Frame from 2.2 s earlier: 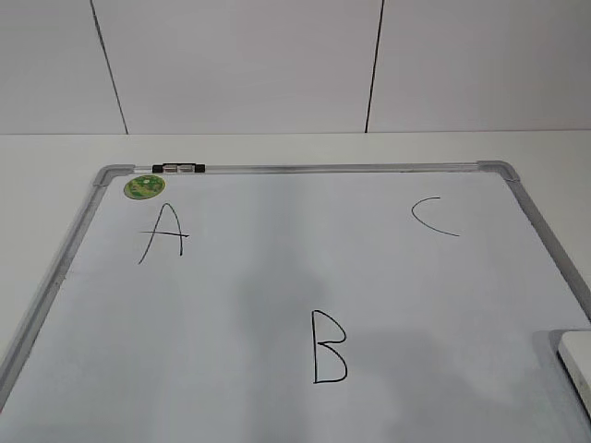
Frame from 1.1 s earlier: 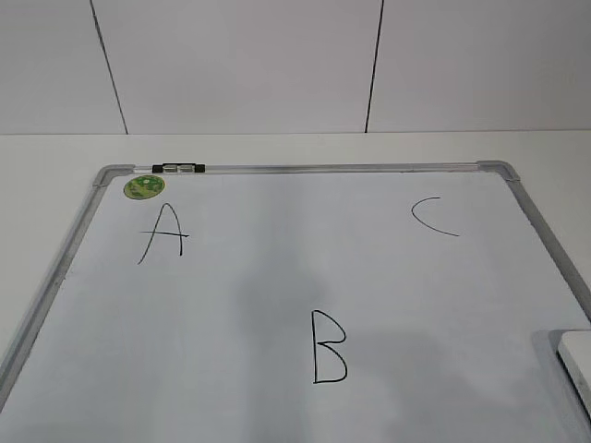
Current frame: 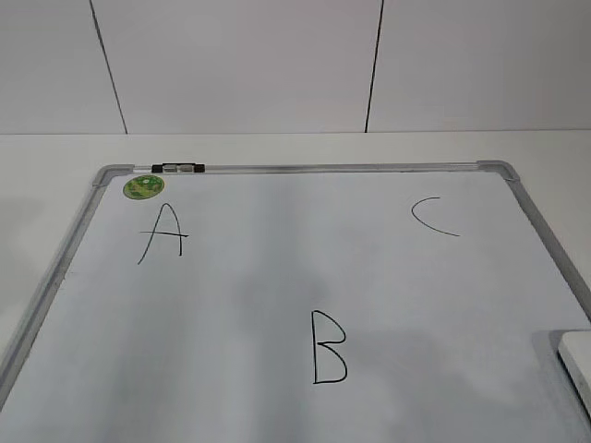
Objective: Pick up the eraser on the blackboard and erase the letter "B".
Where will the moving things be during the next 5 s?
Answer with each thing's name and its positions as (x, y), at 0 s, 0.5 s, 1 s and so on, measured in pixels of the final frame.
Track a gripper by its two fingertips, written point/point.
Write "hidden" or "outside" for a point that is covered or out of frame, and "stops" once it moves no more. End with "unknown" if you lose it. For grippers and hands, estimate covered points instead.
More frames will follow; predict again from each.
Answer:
left gripper: outside outside outside outside (18, 274)/(45, 273) (25, 279)/(51, 278) (26, 278)/(52, 276) (27, 278)/(53, 276) (29, 279)/(55, 277) (37, 282)/(54, 281) (42, 284)/(54, 284)

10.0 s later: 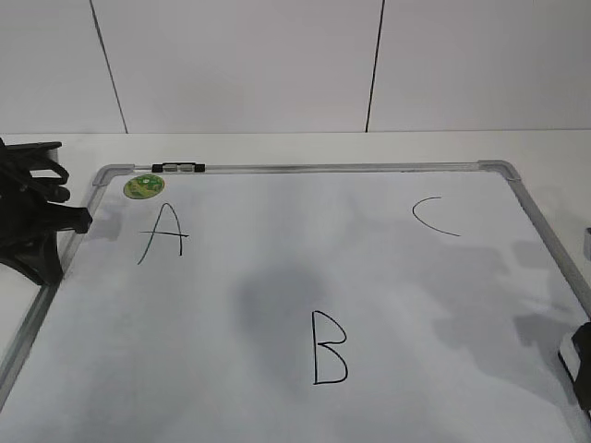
white eraser: (589, 378) (589, 378) (589, 378) (589, 378) (589, 375) (589, 379) (537, 363) (470, 340) (440, 335) (384, 352) (304, 380)
right gripper: (584, 409)/(589, 391) (580, 405)/(589, 388) (582, 404)/(589, 387) (583, 404)/(589, 387) (586, 401)/(589, 383) (589, 403)/(589, 385) (521, 375)/(549, 355) (435, 338)/(497, 318) (403, 331)/(469, 308) (343, 352)/(408, 321) (257, 389)/(322, 346)

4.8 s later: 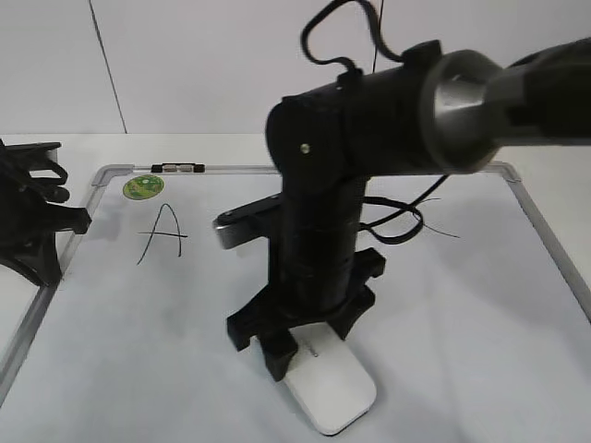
white eraser: (321, 376) (282, 383) (350, 317) (389, 291) (359, 308) (329, 324) (336, 315) (365, 290) (422, 252) (513, 253) (552, 249)
right gripper: (277, 379)/(341, 339) (233, 400)/(298, 354) (315, 323)/(373, 291) (353, 295)/(411, 270) (323, 314)/(380, 283) (293, 332)/(350, 296) (300, 321)/(358, 288) (330, 293)/(388, 266) (386, 249)/(449, 233) (476, 245)/(544, 241) (515, 240)/(585, 238)

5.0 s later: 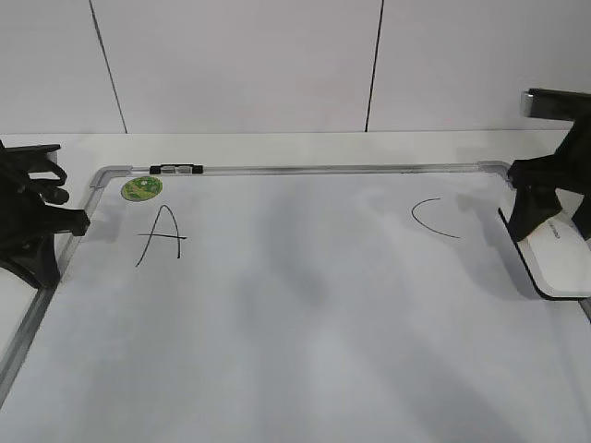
white eraser: (552, 249) (555, 247) (558, 244) (553, 253) (549, 258) (544, 261) stops
right gripper: (515, 240)/(585, 238) (518, 243)/(587, 237) (523, 240)/(589, 234) (519, 248)/(586, 243) (517, 253)/(582, 249) (517, 255)/(579, 253) (520, 216)/(581, 215) (521, 189)/(582, 191) (540, 178)/(585, 180) (568, 167)/(589, 169) outside

